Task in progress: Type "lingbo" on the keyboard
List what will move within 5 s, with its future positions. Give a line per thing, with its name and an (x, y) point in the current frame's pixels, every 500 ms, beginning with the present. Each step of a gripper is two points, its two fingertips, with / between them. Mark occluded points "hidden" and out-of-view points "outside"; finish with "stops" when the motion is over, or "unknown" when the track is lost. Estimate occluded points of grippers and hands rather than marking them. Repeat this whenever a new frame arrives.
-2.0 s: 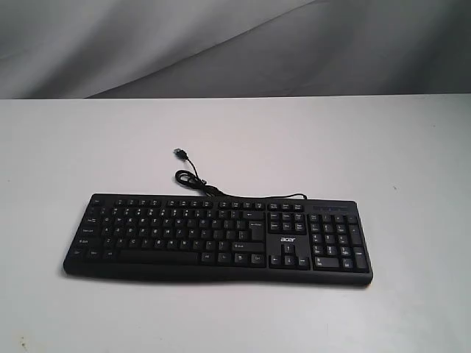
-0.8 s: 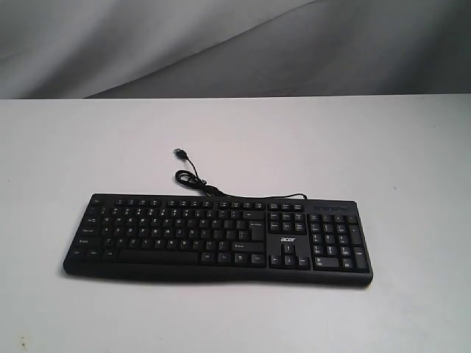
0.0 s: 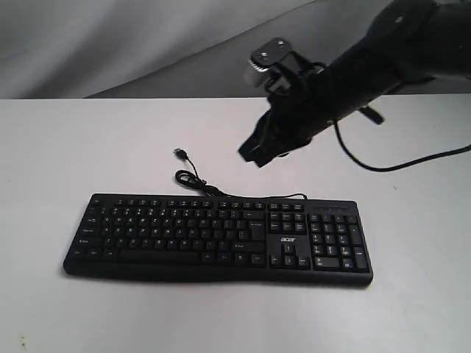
robot's right gripper: (241, 156)/(241, 156) (188, 220)/(188, 220) (202, 232)/(202, 232) (202, 227)/(202, 227) (202, 230)/(202, 230) (189, 210)/(189, 210) (182, 214)/(182, 214) (183, 217)/(183, 217) (185, 222)/(185, 222) (179, 215)/(179, 215) (166, 240)/(166, 240)

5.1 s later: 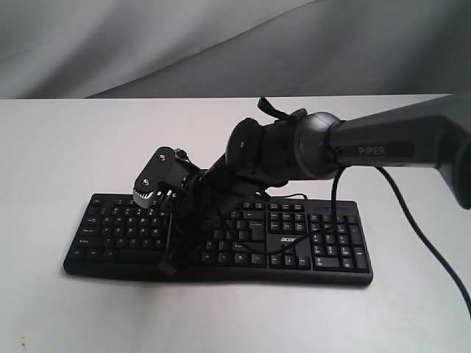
robot's right gripper: (166, 240)/(166, 240) (165, 237)/(165, 237) (151, 226)/(151, 226) (152, 229)/(152, 229) (149, 225)/(149, 225) (154, 236)/(154, 236) (154, 242)/(154, 242) (163, 213)/(163, 213) (195, 215)/(195, 215) stops

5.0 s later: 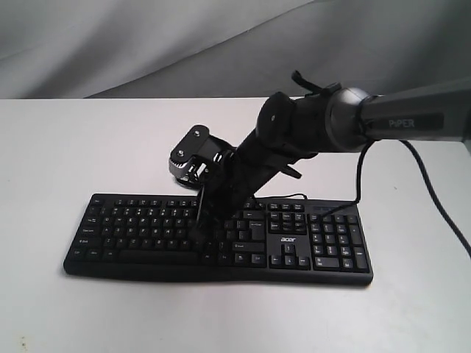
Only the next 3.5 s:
robot's right gripper: (197, 217)/(197, 217) (194, 125)/(194, 125) (211, 33)/(211, 33) outside outside outside outside outside

